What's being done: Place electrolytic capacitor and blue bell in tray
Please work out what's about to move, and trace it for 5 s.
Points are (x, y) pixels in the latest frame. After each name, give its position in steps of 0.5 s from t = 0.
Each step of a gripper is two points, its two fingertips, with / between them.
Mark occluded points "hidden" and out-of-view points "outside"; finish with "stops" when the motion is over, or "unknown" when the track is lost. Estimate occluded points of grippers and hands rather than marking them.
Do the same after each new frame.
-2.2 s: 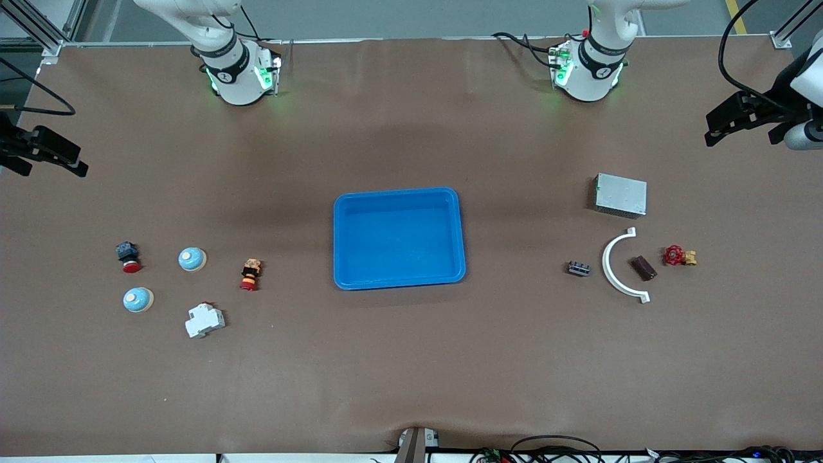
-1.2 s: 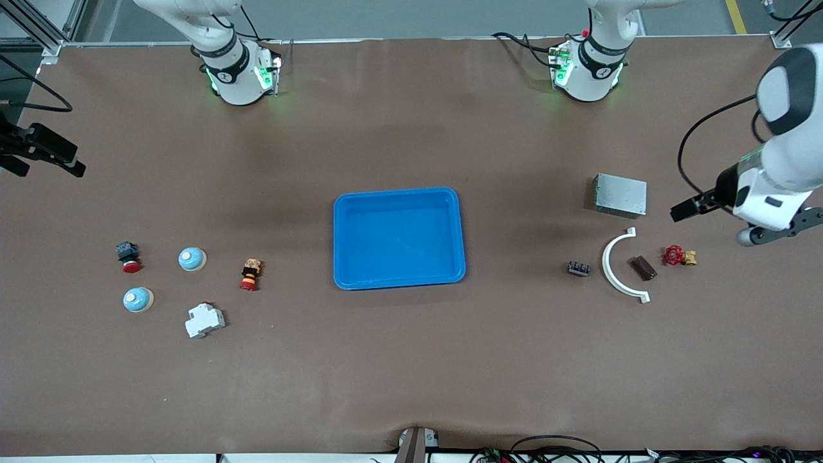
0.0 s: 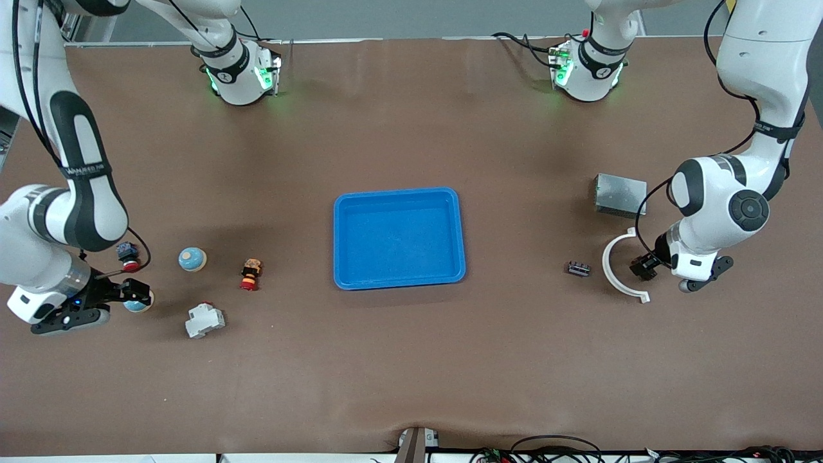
blue bell: (138, 300) (138, 300) (138, 300) (138, 300) (139, 300) (140, 294) (187, 253) (271, 233) (311, 229) (351, 224) (363, 226)
dark brown cylindrical capacitor: (643, 268) (646, 267) (646, 266) (569, 250) (493, 235) (430, 221) stops
robot's left gripper: (635, 270)/(655, 256) (637, 271)/(645, 265) (641, 269)/(650, 263) (559, 261)/(566, 253) (469, 242)/(474, 233) (428, 221)/(434, 212) (441, 251)/(455, 224) (538, 287)/(547, 252) (577, 285)/(586, 252) (571, 279)/(579, 252) (573, 272)/(576, 261)
robot's right gripper: (109, 311)/(147, 302) (118, 307)/(153, 299) (119, 305)/(153, 296) (120, 303)/(153, 295) (125, 304)/(148, 298) (124, 296)/(148, 293) (177, 244)/(203, 249) (272, 226)/(294, 235) (323, 211)/(343, 221) (344, 217)/(362, 226) (355, 220)/(372, 230)

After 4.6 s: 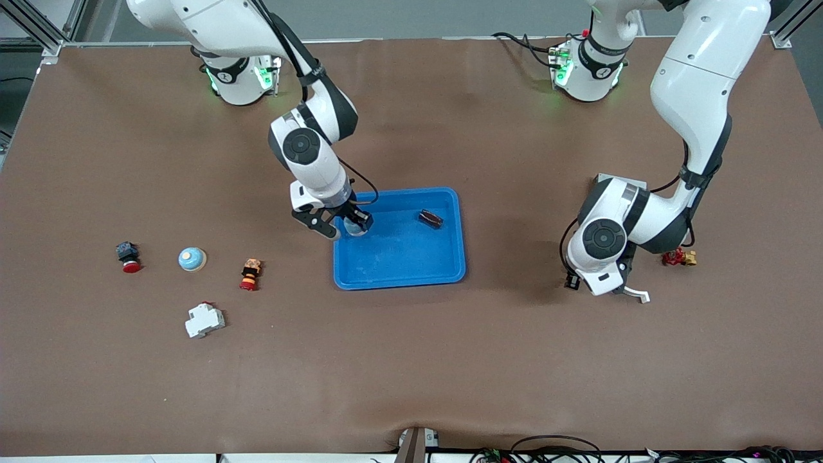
blue bell: (192, 258) (192, 258) (192, 258) (192, 258) (192, 258) (192, 258) (192, 258) (192, 258) (192, 258) (192, 258) (216, 257)
robot's left gripper: (571, 279)/(579, 252) (572, 272)/(576, 261) (532, 271)/(535, 259) (470, 265)/(474, 253) (427, 257)/(432, 245) (414, 255)/(418, 244) (429, 269)/(433, 256) (446, 286)/(458, 253) (531, 274)/(560, 243) (615, 255)/(654, 229) (664, 224)/(712, 207)
robot's right gripper: (347, 218)/(365, 228) (355, 221)/(372, 231) (357, 222)/(376, 233) (351, 221)/(378, 239) (272, 251)/(309, 259) (168, 265)/(206, 262) (142, 257)/(177, 252) (154, 260)/(188, 256) (163, 263)/(196, 260) (169, 262)/(202, 259) (179, 263)/(200, 261)

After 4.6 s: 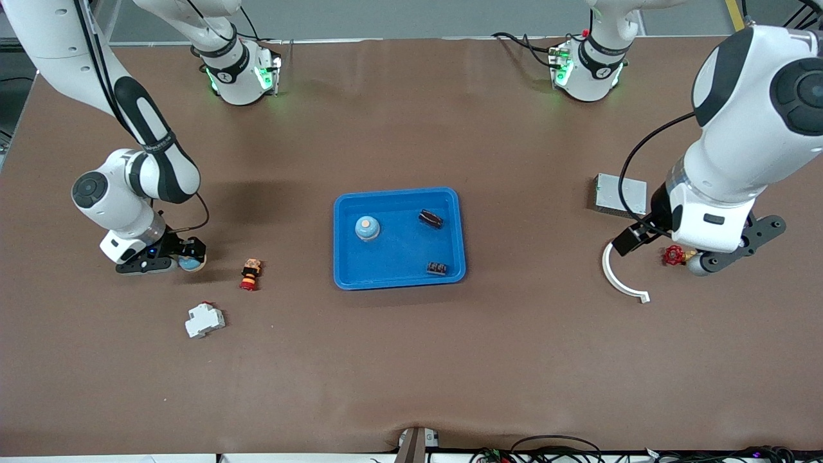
blue bell: (192, 258) (226, 257) (261, 255) (299, 256) (339, 268) (361, 269) stops
robot's left gripper: (623, 250)/(665, 226) (692, 206)/(744, 191) (718, 169)/(774, 158) (712, 170)/(766, 160) (711, 173)/(765, 163) (713, 172)/(767, 162) (714, 169)/(768, 159) (714, 165)/(769, 155) (710, 162)/(765, 152) stops
robot's right gripper: (172, 263)/(201, 259) (186, 261)/(208, 259) (232, 249)/(255, 250) (287, 253)/(309, 258) (330, 263)/(352, 272) (349, 264)/(369, 274) (356, 260)/(376, 270) (356, 265)/(375, 274) (355, 265)/(375, 275) (347, 262)/(377, 276) (290, 274)/(327, 284)

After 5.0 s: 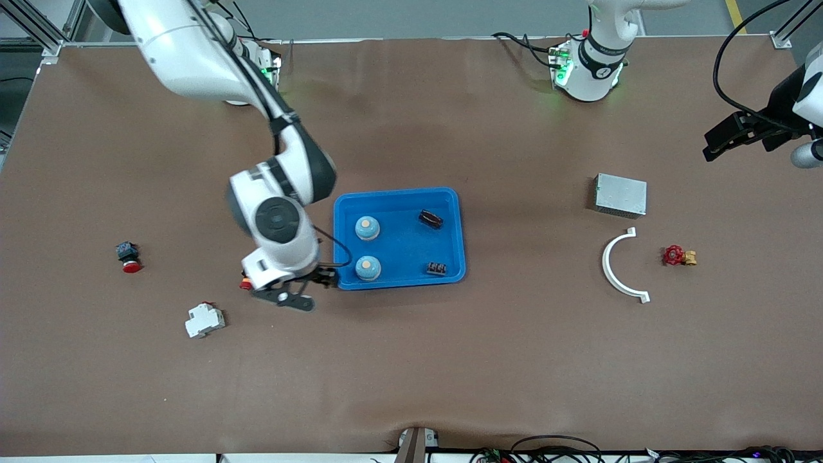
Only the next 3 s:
robot's right gripper: (290, 274)/(327, 284) (176, 286)/(219, 287) (95, 262)/(140, 261) (59, 225)/(109, 225) (38, 183)/(92, 182) (41, 168)/(96, 166) (30, 161)/(84, 160)

